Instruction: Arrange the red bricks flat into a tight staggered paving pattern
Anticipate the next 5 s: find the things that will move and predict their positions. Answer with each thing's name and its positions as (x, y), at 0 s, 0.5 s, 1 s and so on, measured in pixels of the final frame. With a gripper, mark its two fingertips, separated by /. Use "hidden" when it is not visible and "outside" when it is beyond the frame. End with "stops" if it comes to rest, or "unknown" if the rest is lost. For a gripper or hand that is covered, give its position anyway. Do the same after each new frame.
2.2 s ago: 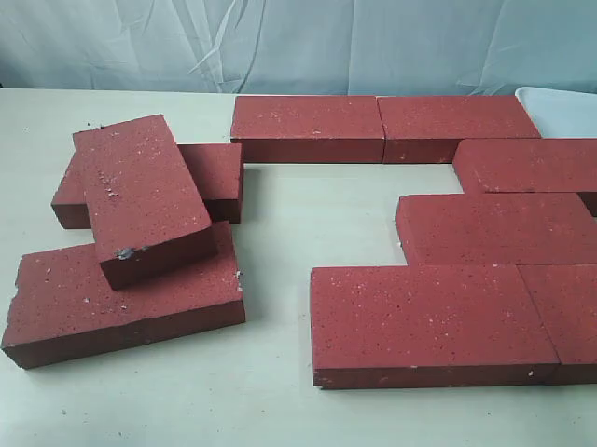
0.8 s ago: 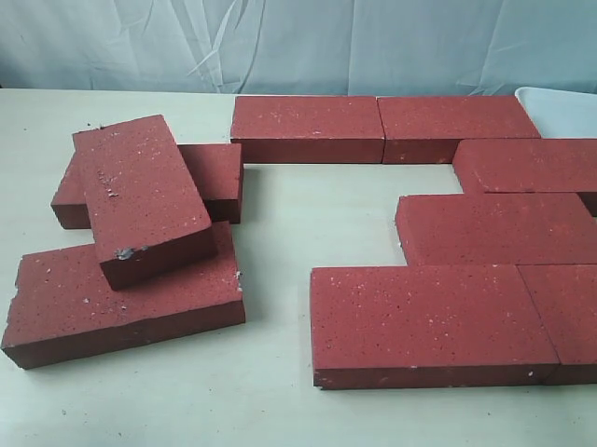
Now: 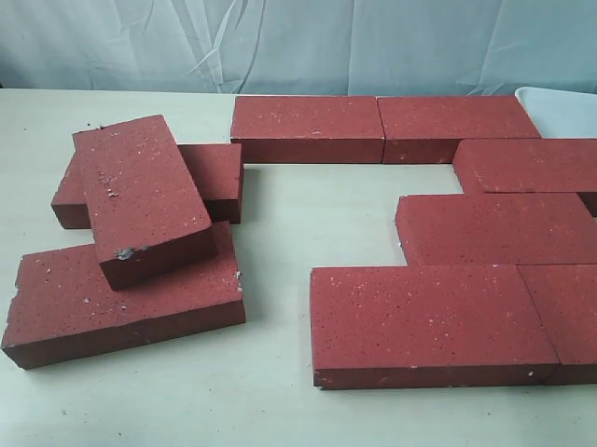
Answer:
robot's right gripper: outside outside outside outside outside outside outside outside (576, 118)/(577, 118) (470, 90)/(471, 90) (353, 149)/(353, 149)

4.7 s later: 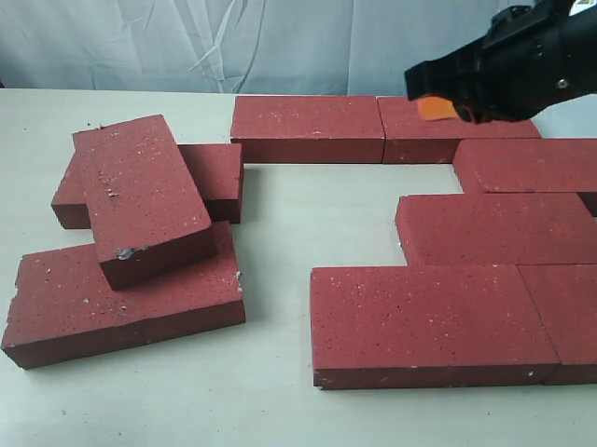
red brick with chipped corner: (144, 199) (144, 199) (144, 199) (144, 199) (138, 201) (123, 204) (108, 208) (88, 209) (81, 209) stops
robot's right gripper: (421, 112)/(421, 112) (301, 147)/(302, 147) (279, 156)/(279, 156) (257, 140)/(257, 140) (242, 186)/(242, 186) (167, 254)/(167, 254) (192, 193)/(192, 193) (155, 219)/(155, 219) (124, 228)/(124, 228) (218, 178)/(218, 178) (235, 184)/(236, 184)

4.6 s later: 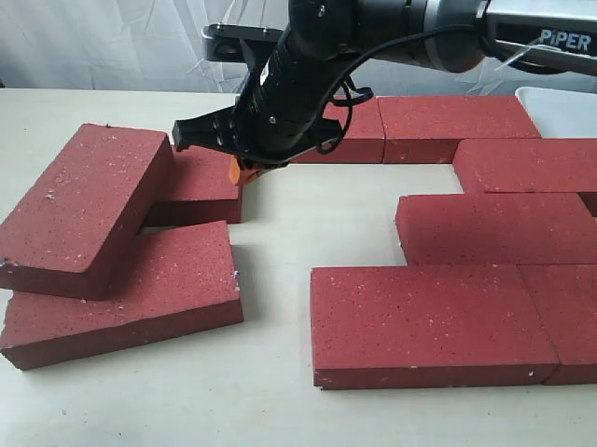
red brick with chipped corner: (80, 210) (80, 210) (80, 210) (80, 210) (80, 210) (80, 210) (73, 209) (62, 207) (51, 206) (45, 207) (41, 208)
red brick with white fleck: (149, 184) (149, 184) (149, 184) (149, 184) (149, 184) (149, 184) (145, 184) (138, 183) (131, 183) (126, 182) (120, 182)
speckled red brick with chipped edges: (122, 295) (122, 295) (122, 295) (122, 295) (122, 295) (122, 295) (117, 295) (109, 294) (101, 293) (96, 293) (91, 293)
robot's left gripper: outside outside outside outside outside (59, 198)/(60, 198) (149, 172)/(149, 172) (183, 183)/(184, 183) (133, 175)/(134, 175) (106, 160)/(106, 160) (94, 139)/(94, 139)
robot's right gripper: (229, 182)/(229, 182) (235, 184)/(235, 184) (222, 176)/(222, 176) (224, 180)/(224, 180) (221, 176)/(221, 176) (218, 168)/(219, 168) (223, 167)/(223, 167) (223, 167)/(223, 167) (225, 166)/(225, 166) (220, 171)/(220, 171) (200, 167)/(200, 167)

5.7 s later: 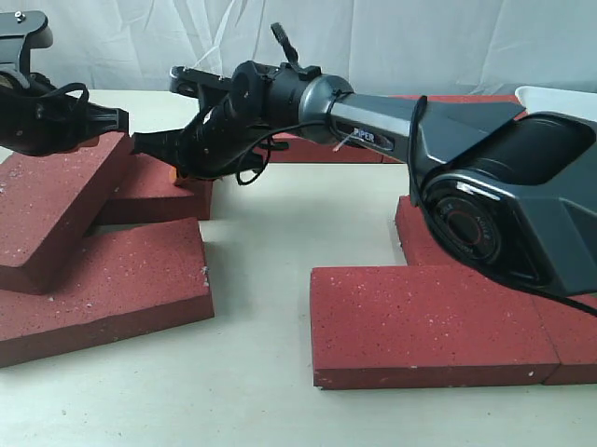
red brick with chipped corner: (41, 208) (59, 216) (75, 221) (75, 221) (74, 220) (43, 211) (12, 202) stops
red brick with white fleck: (120, 182) (161, 189) (198, 193) (200, 193) (200, 193) (195, 191) (190, 189) (188, 188) (192, 189) (199, 192) (207, 194)
robot's left gripper: (94, 135)/(95, 135) (97, 140)/(97, 140) (131, 143)/(132, 143) (154, 168)/(155, 168) (178, 207)/(179, 207) (111, 191)/(112, 191) (76, 186)/(77, 186) (74, 166)/(75, 166) (86, 193)/(86, 193) (81, 186)/(82, 186) (109, 174)/(109, 174)
robot's right gripper: (174, 181)/(174, 181) (210, 190)/(210, 190) (255, 169)/(255, 169) (265, 162)/(266, 162) (277, 159)/(277, 159) (277, 160)/(277, 160) (277, 159)/(277, 159) (267, 175)/(267, 175) (244, 163)/(244, 163) (266, 192)/(266, 192) (273, 169)/(273, 169)

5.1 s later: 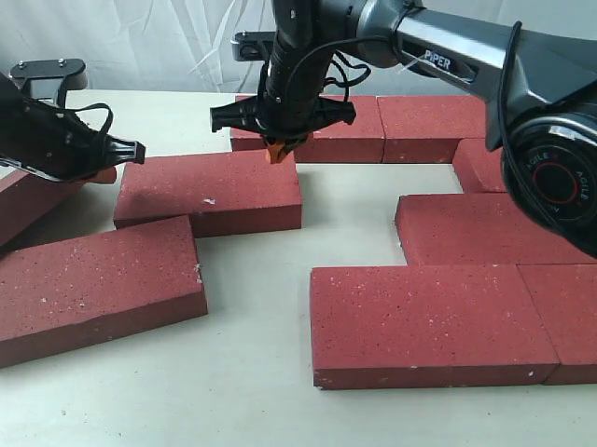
red brick with white fleck: (208, 195) (208, 195) (226, 191) (240, 186) (250, 181) (259, 177) (261, 178) stops
robot's left gripper: (112, 175)/(112, 175) (115, 200)/(116, 200) (123, 197)/(124, 197) (153, 177)/(154, 177) (164, 170)/(164, 170) (175, 165)/(176, 165) (162, 164)/(162, 164) (148, 178)/(148, 178) (151, 193)/(151, 193) (158, 169)/(158, 169) (170, 177)/(171, 176)
robot's right gripper: (272, 162)/(272, 162) (275, 169)/(275, 169) (284, 181)/(284, 181) (298, 177)/(298, 177) (309, 170)/(309, 170) (310, 167)/(310, 167) (311, 118)/(311, 118) (265, 152)/(265, 152) (232, 199)/(232, 199) (250, 209)/(250, 209) (270, 221)/(270, 221)

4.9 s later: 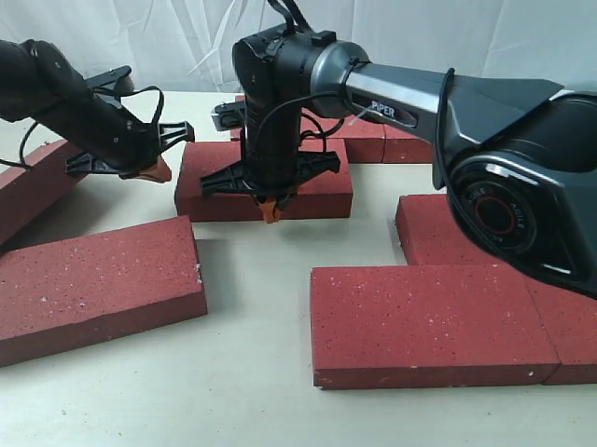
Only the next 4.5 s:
red brick with white fleck: (264, 180) (266, 179) (270, 178) (283, 178) (317, 178) (338, 179) stops
robot's left gripper: (169, 176)/(169, 176) (178, 183)/(178, 183) (180, 186)/(180, 186) (200, 183)/(200, 182) (224, 176)/(224, 176) (253, 188)/(253, 188) (204, 187)/(204, 187) (112, 145)/(112, 145) (86, 139)/(86, 139) (90, 135)/(90, 135)
robot's right gripper: (268, 220)/(268, 220) (268, 211)/(268, 211) (271, 207)/(271, 207) (281, 162)/(281, 162) (284, 160)/(284, 160) (288, 158)/(288, 158) (282, 153)/(282, 153) (258, 137)/(258, 137) (243, 167)/(243, 167) (235, 164)/(235, 164)

